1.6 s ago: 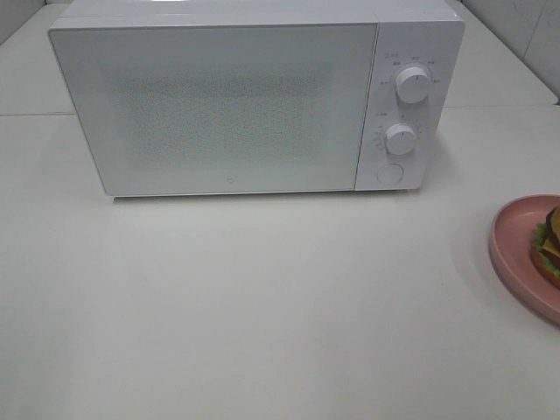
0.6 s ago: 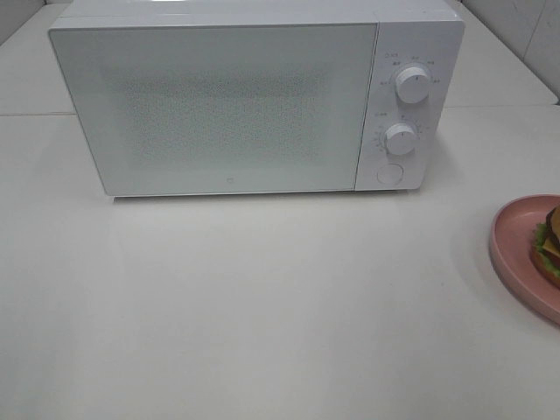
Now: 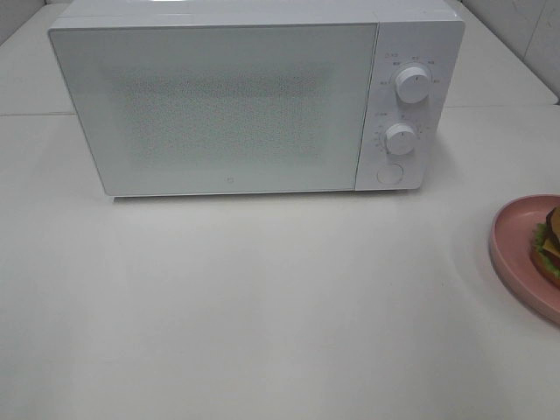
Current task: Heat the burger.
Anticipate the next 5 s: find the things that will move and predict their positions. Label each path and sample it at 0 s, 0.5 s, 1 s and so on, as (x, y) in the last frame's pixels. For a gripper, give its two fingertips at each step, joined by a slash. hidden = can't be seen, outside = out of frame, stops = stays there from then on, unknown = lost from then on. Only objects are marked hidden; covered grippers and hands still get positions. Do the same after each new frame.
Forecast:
black robot gripper: outside outside (505, 177)/(510, 185) (424, 186)/(427, 192) (396, 188)/(398, 194) (392, 185)/(394, 191) (388, 182)/(389, 188) (381, 173)/(383, 179) stops

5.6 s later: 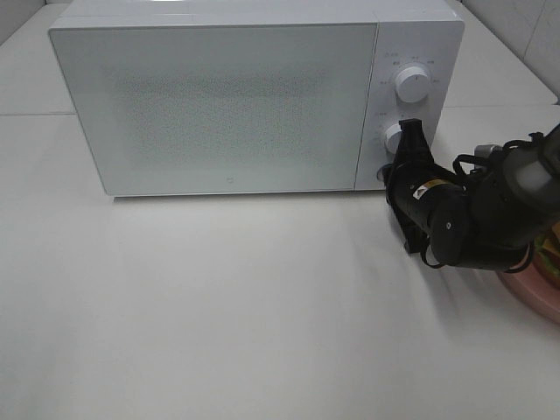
white microwave door: (222, 110) (211, 141) (170, 178) (151, 190) (147, 192) stops
black robot gripper: (386, 169)/(388, 175) (383, 169)/(385, 175) (384, 169)/(386, 175) (385, 169)/(386, 175) (385, 171)/(387, 177) (387, 169)/(389, 175) (402, 173)/(404, 180) (422, 216)/(428, 221) (413, 274)/(441, 279) (418, 294)/(485, 282) (430, 295)/(514, 273)

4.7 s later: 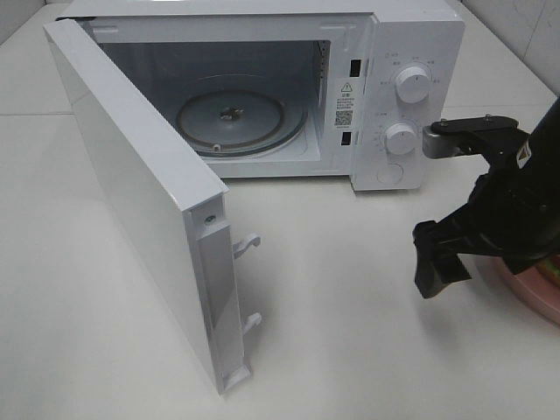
pink plate: (555, 260) (555, 260) (555, 260) (554, 261) (552, 268) (551, 274) (533, 273) (491, 258) (449, 244) (387, 229) (338, 210)
burger: (557, 246) (557, 246) (557, 246) (557, 246) hidden hidden hidden hidden (432, 197) (383, 186) (330, 167)
black robot gripper: (426, 295)/(511, 271) (432, 295)/(515, 274) (439, 296)/(520, 277) (448, 298)/(523, 281) (473, 307)/(523, 289) (497, 316)/(523, 298) (503, 321)/(513, 302) (481, 320)/(487, 302) (460, 319)/(462, 301) (418, 308)/(417, 291) (381, 287)/(379, 270)

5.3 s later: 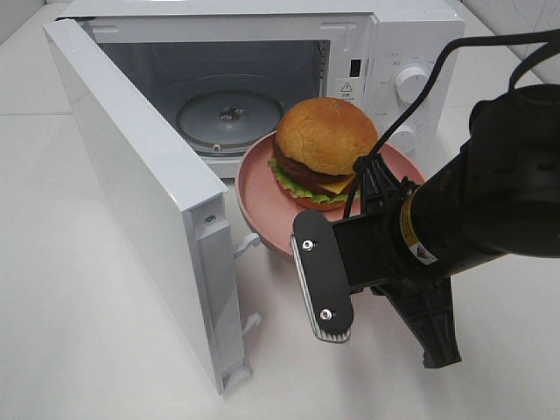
pink plate: (333, 195) (321, 187) (309, 178) (301, 172) (295, 168) (295, 170) (295, 174) (293, 178) (283, 179) (269, 170) (246, 147)
burger: (325, 154) (316, 145) (307, 136) (300, 131) (295, 128) (295, 130) (294, 133) (291, 137) (280, 139) (265, 133) (244, 110)
black robot gripper: (377, 271)/(374, 254) (365, 260)/(362, 243) (352, 248)/(350, 231) (341, 236)/(339, 220) (332, 227)/(330, 211) (331, 229)/(330, 213) (332, 232)/(330, 216) (333, 234)/(330, 219) (326, 230)/(323, 215) (312, 217)/(309, 202) (292, 185)/(289, 171)

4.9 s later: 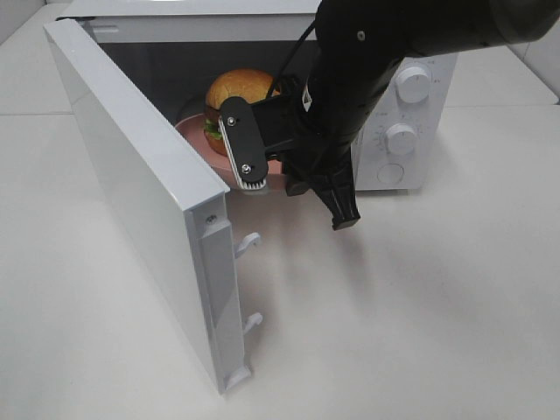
pink plate: (248, 149) (241, 137) (238, 129) (238, 123) (239, 117) (238, 110) (236, 108) (231, 105) (223, 104) (215, 106) (213, 107)
burger: (245, 112) (239, 101) (237, 93) (237, 89) (236, 86) (236, 81) (234, 80) (230, 78) (224, 77) (217, 78) (216, 78)
black robot gripper: (292, 187)/(290, 173) (286, 174)/(283, 161) (278, 165)/(276, 152) (271, 157)/(270, 145) (264, 150)/(263, 138) (260, 144)/(259, 132) (257, 142)/(257, 130) (252, 140)/(251, 128) (244, 140)/(243, 128) (236, 142)/(235, 131) (232, 147)/(233, 131)

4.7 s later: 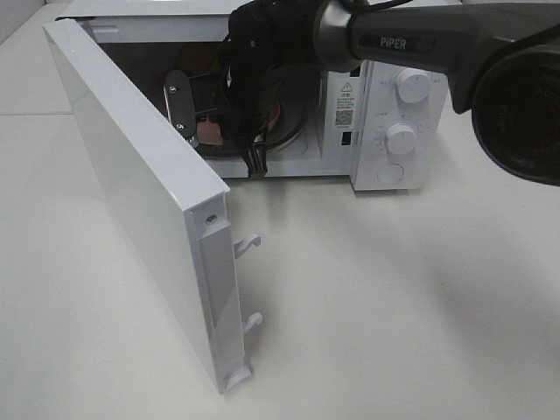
black robot gripper: (234, 143)/(233, 131) (230, 150)/(234, 131) (229, 159)/(236, 131) (236, 170)/(244, 138) (257, 186)/(262, 152) (288, 202)/(293, 168) (342, 227)/(358, 196) (436, 240)/(470, 215) (540, 249)/(551, 205) outside outside

